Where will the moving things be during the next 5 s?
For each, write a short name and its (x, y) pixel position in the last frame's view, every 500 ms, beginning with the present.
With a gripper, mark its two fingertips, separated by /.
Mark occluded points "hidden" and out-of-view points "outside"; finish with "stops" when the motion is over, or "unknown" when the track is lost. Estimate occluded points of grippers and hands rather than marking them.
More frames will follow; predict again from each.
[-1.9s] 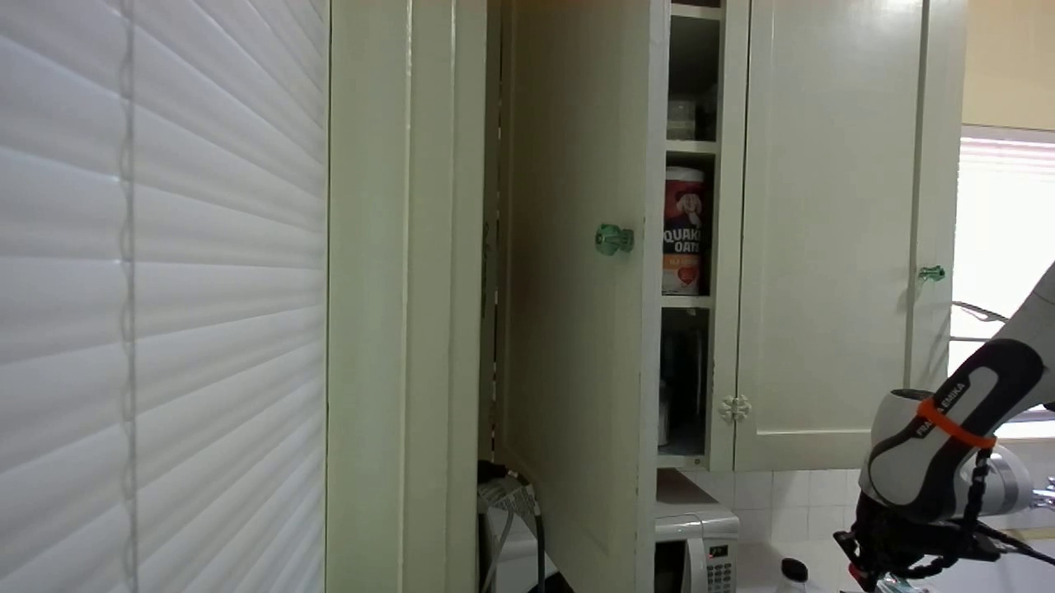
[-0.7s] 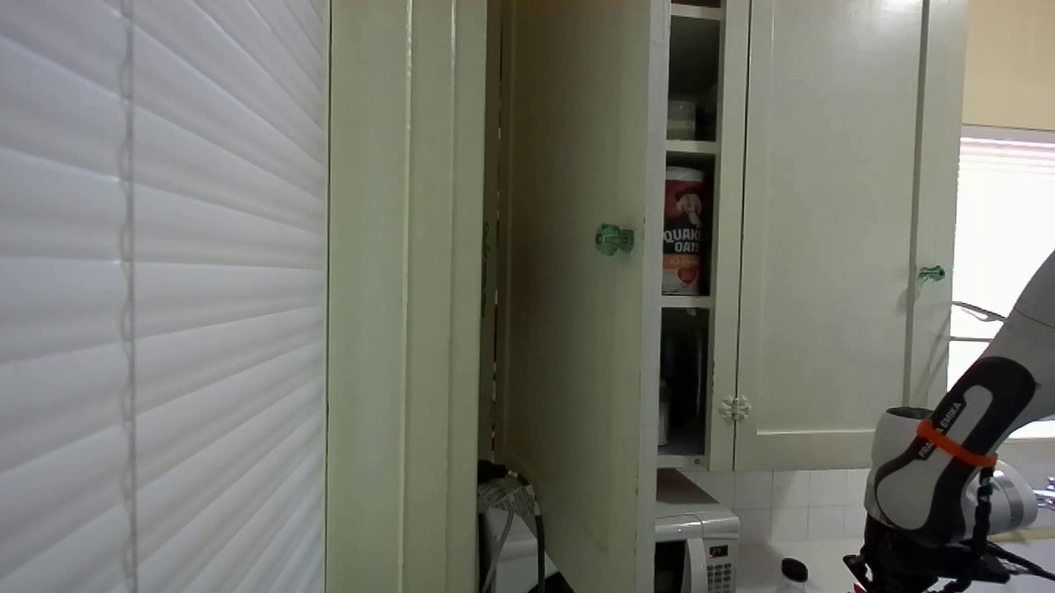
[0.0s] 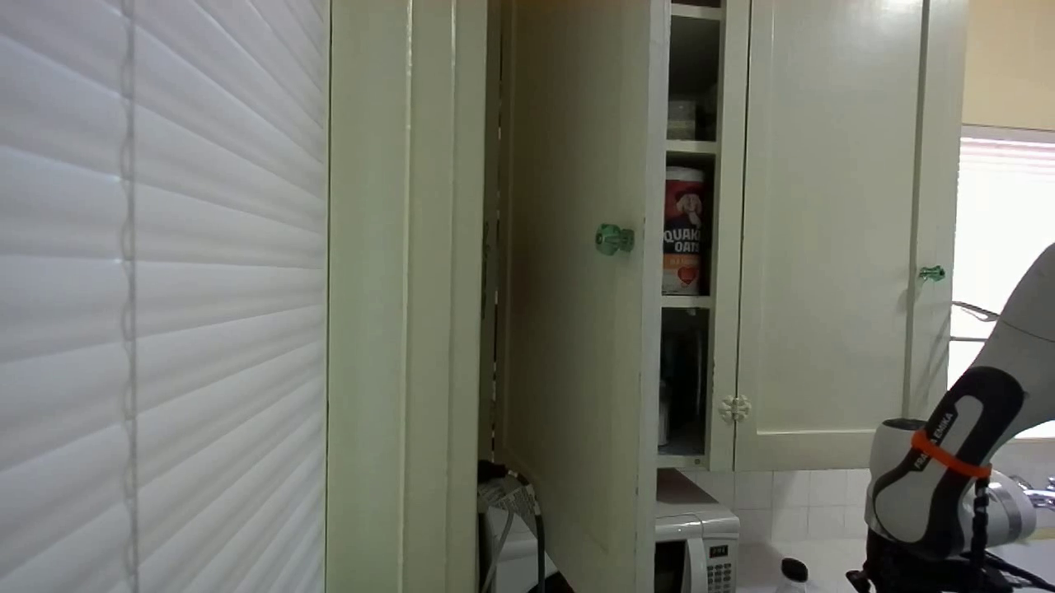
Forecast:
gripper: outside outside outside outside outside outside (877, 583)/(877, 583) (901, 578)/(901, 578) (907, 591)/(907, 591) outside outside

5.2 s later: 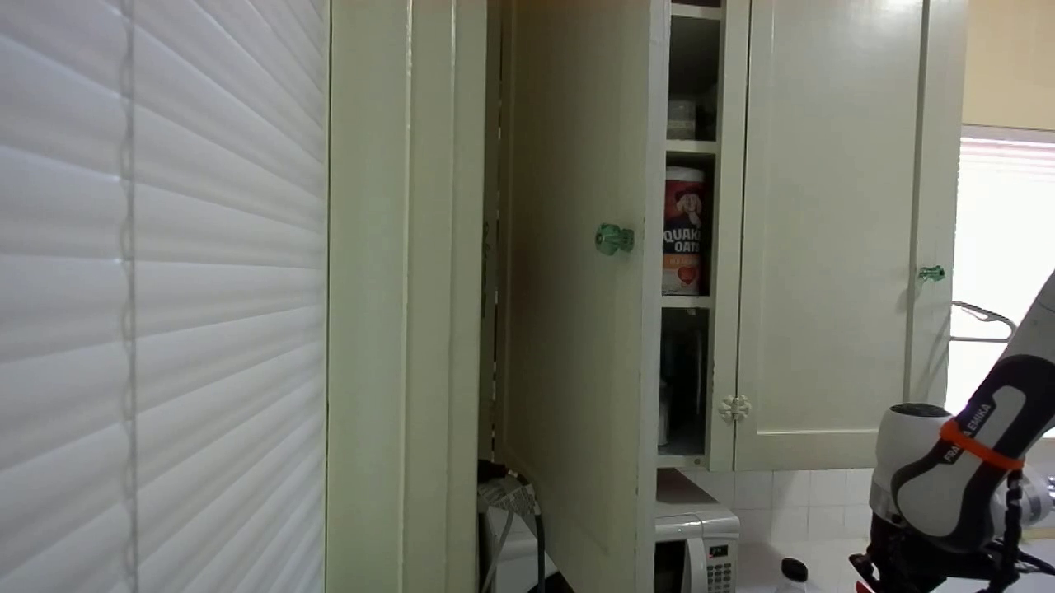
gripper: outside outside outside outside outside outside outside outside (904, 569)/(880, 571) (935, 542)/(887, 548) (940, 540)/(892, 547)

